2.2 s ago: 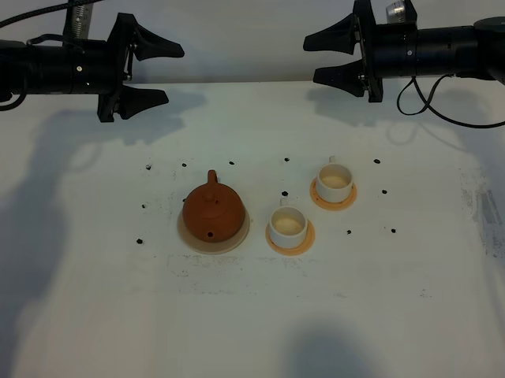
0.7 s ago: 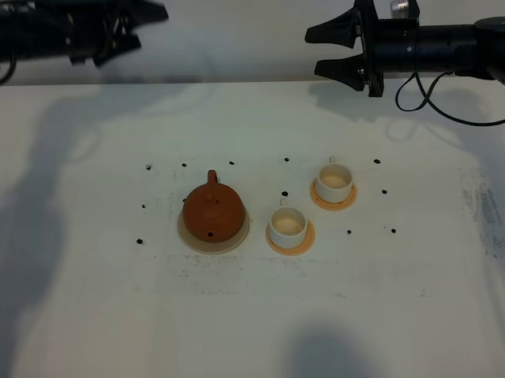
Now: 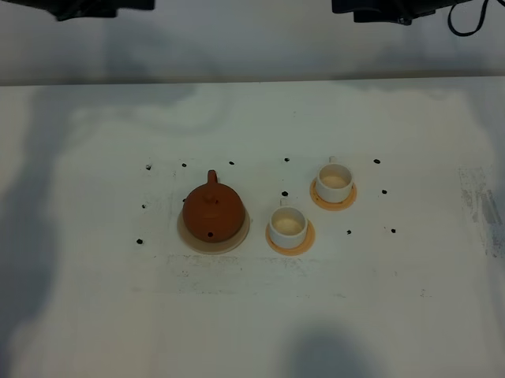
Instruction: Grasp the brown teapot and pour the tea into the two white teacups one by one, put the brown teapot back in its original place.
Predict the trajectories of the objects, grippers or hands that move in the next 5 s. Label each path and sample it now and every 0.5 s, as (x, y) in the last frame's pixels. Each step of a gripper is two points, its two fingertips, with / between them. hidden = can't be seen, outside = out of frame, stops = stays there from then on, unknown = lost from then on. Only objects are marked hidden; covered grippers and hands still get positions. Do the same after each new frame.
left gripper: (154, 4)/(115, 13) outside outside (53, 26)/(78, 33) (63, 70)/(84, 75) (71, 76)/(91, 79) (97, 85)/(116, 89) (107, 88)/(126, 91) (117, 90)/(136, 94) (145, 99)/(164, 102) (183, 110)/(200, 110)

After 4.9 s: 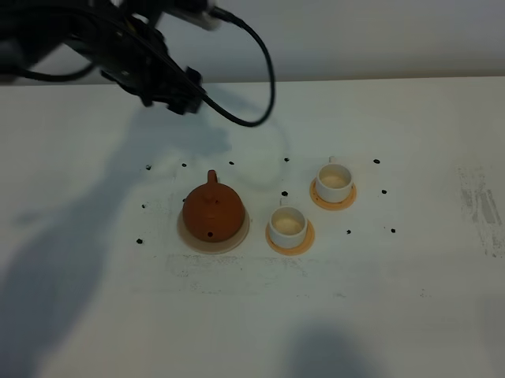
left gripper: (177, 109)/(194, 110) (214, 112)/(231, 109) (220, 112)/(237, 113) (202, 135)/(234, 142) (181, 160)/(230, 172) (182, 164)/(228, 175) (174, 165)/(216, 177) (167, 166)/(208, 180) (162, 166)/(201, 181) (156, 165)/(195, 181) (150, 164)/(189, 181)

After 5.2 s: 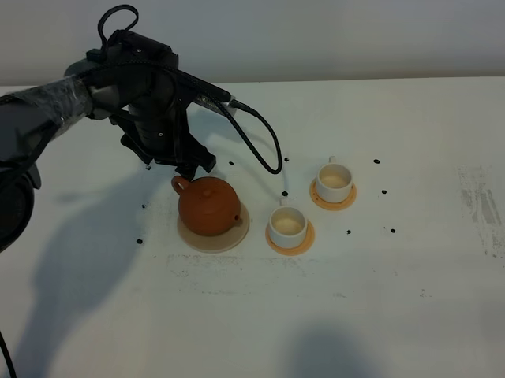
left gripper: (148, 163)/(187, 181) (143, 167)/(181, 183) (139, 173)/(179, 187) (138, 179)/(178, 191) (139, 187)/(179, 197) (141, 194)/(180, 204) (131, 192)/(170, 207) (126, 192)/(162, 211) (129, 198)/(159, 218) (132, 205)/(155, 225) (129, 210)/(141, 232)

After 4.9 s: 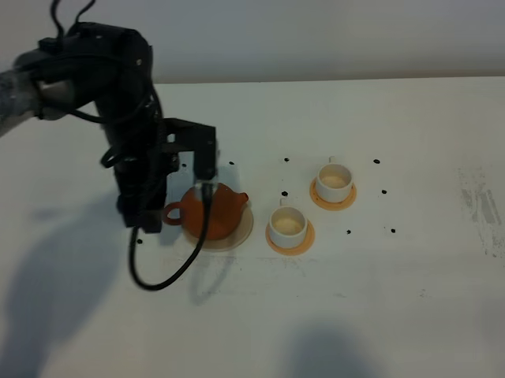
brown teapot: (210, 210) (210, 210) (210, 210) (210, 210) (210, 210) (210, 210) (211, 210) (212, 209) (217, 198) (229, 182) (237, 179)
left gripper: (134, 209)/(152, 230) (141, 210)/(146, 232) (158, 208)/(162, 231) (166, 207)/(169, 229) (170, 208)/(173, 227) (172, 212)/(174, 222) (173, 213)/(175, 220) (175, 212)/(177, 217) (179, 198)/(181, 204) (190, 179)/(192, 185) (199, 172)/(201, 177)

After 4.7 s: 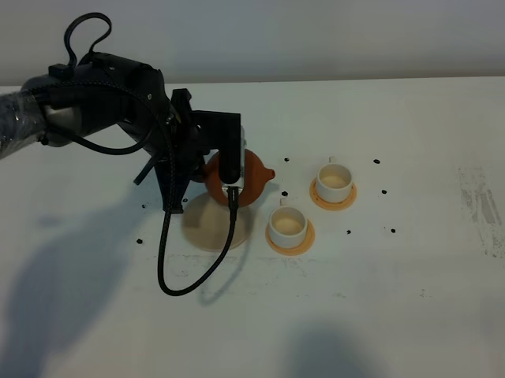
brown teapot: (234, 177) (239, 180) (241, 178) (243, 178) (245, 178) (249, 179) (253, 180) (255, 181) (254, 177) stops
left gripper: (196, 173)/(197, 179) (201, 171)/(203, 177) (204, 165)/(206, 170) (207, 163)/(208, 168) (209, 161)/(211, 167) (214, 160)/(216, 165) (219, 159)/(221, 164) (223, 157)/(225, 162) (223, 153)/(225, 158) (223, 150)/(225, 155) (225, 148)/(226, 154)

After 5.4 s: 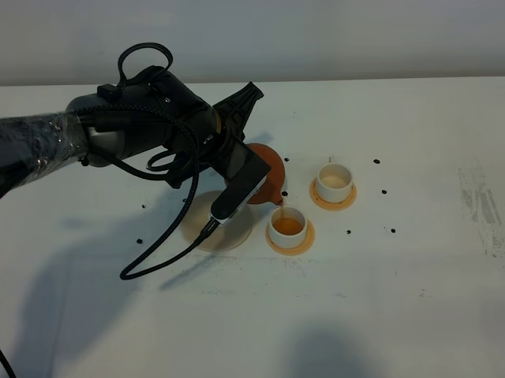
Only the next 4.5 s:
brown teapot: (255, 173) (256, 172) (262, 173) (263, 175) (267, 175) (270, 174) (270, 174) (268, 172) (261, 175) (258, 182)
left gripper: (226, 146)/(228, 152) (229, 144)/(230, 150) (235, 144)/(237, 150) (238, 144)/(240, 150) (245, 142)/(246, 148) (248, 142)/(249, 147) (248, 142)/(250, 147) (242, 143)/(244, 149) (230, 151)/(231, 156) (219, 164)/(221, 170)

